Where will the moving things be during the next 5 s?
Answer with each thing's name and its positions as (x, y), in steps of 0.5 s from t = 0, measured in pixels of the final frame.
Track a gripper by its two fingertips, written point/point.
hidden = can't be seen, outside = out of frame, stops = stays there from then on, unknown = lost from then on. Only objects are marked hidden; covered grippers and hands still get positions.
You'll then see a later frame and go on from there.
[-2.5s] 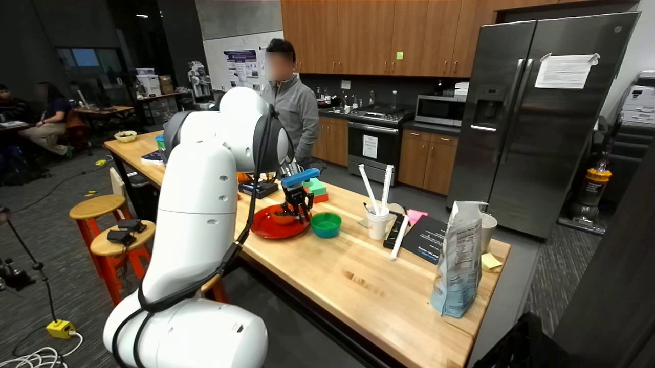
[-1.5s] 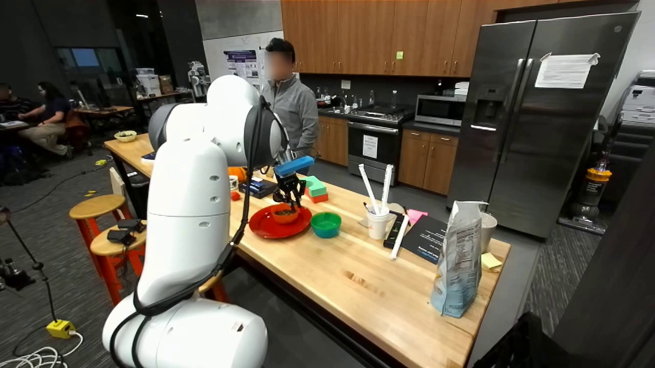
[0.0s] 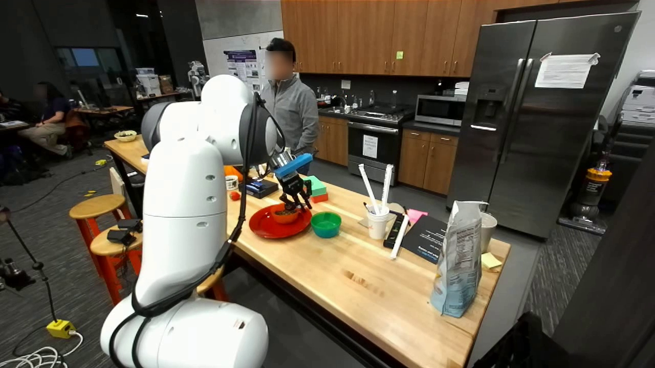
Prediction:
gripper: (311, 209)/(306, 212) (314, 201)/(310, 205) (313, 189)/(311, 194) (313, 186)/(311, 191) (313, 182)/(312, 187) (315, 191)/(312, 196) (311, 201)/(307, 205) (309, 207)/(304, 210) (307, 212)/(302, 215) (306, 213)/(301, 217) (309, 207)/(305, 211)

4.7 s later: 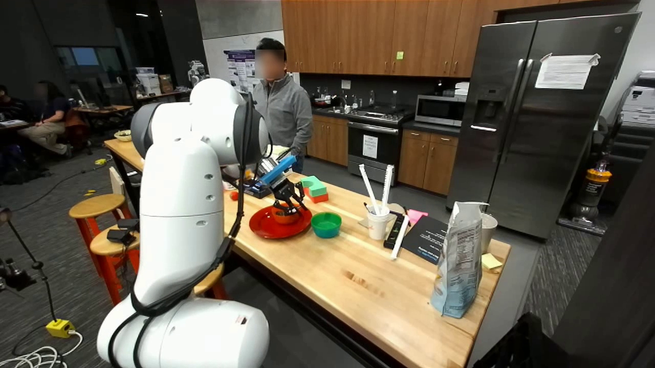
gripper: (307, 210)/(303, 214) (310, 205)/(307, 210) (315, 198)/(312, 202) (315, 199)/(312, 204) (315, 204)/(313, 209) (314, 209)/(311, 213) (306, 219)/(302, 222) (297, 228)/(292, 230) (300, 229)/(295, 230) (302, 226)/(296, 227) (302, 222)/(296, 224)

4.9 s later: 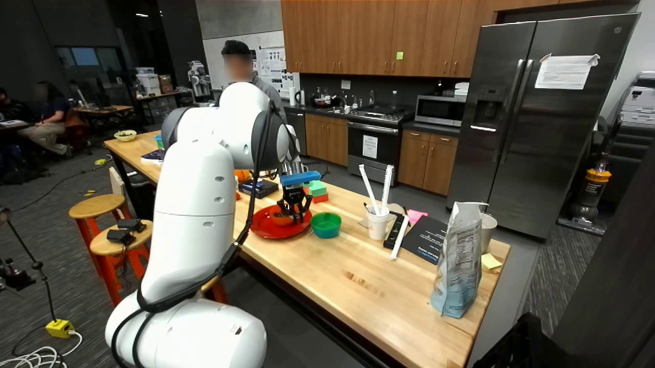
black spoon: (289, 215) (289, 214) (291, 213) (293, 210) (292, 208) (292, 204) (293, 200) (296, 200) (298, 201) (295, 201) (292, 201)
gripper: (302, 222)/(296, 224) (302, 222)/(297, 223) (306, 220)/(301, 223) (307, 207)/(303, 211) (307, 198)/(304, 202) (307, 191)/(305, 195) (306, 179)/(304, 183) (305, 175)/(304, 178) (309, 180)/(307, 183) (313, 190)/(309, 194) (304, 199)/(299, 202)

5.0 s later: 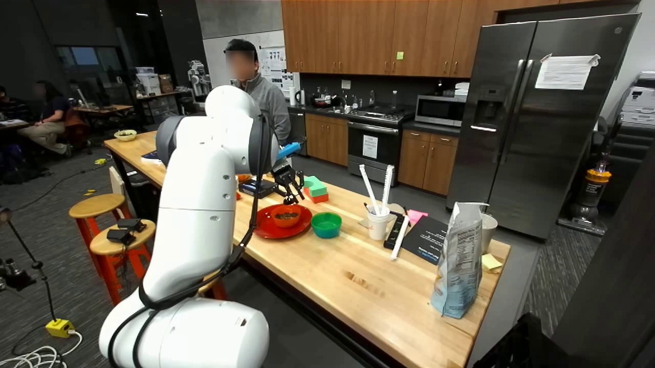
black spoon: (292, 201) (288, 203) (284, 208) (284, 213) (287, 213) (290, 212) (292, 211) (293, 212) (292, 215) (288, 218) (288, 219)
gripper: (304, 199)/(299, 202) (297, 204)/(292, 206) (292, 209)/(286, 212) (295, 218)/(289, 221) (302, 217)/(297, 221) (311, 212)/(307, 216) (313, 204)/(310, 209) (312, 207)/(310, 211) (311, 215)/(308, 219) (304, 227)/(300, 230) (302, 231)/(296, 232)

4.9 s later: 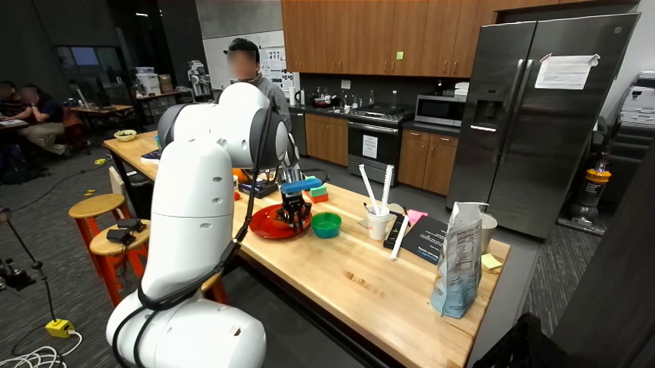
red plate: (280, 221) (280, 221) (280, 221) (280, 221) (276, 222) (274, 243) (275, 305) (275, 355) hidden hidden hidden
orange bowl: (283, 219) (283, 219) (282, 219) (279, 219) (270, 220) (263, 221) hidden hidden hidden hidden hidden
black spoon: (288, 219) (288, 219) (286, 218) (281, 219) (264, 224) (253, 228) hidden hidden hidden hidden hidden
gripper: (302, 231)/(296, 232) (301, 230)/(296, 232) (299, 229)/(294, 230) (295, 229)/(289, 231) (285, 237)/(279, 238) (245, 243)/(238, 245) (212, 259)/(205, 261) stops

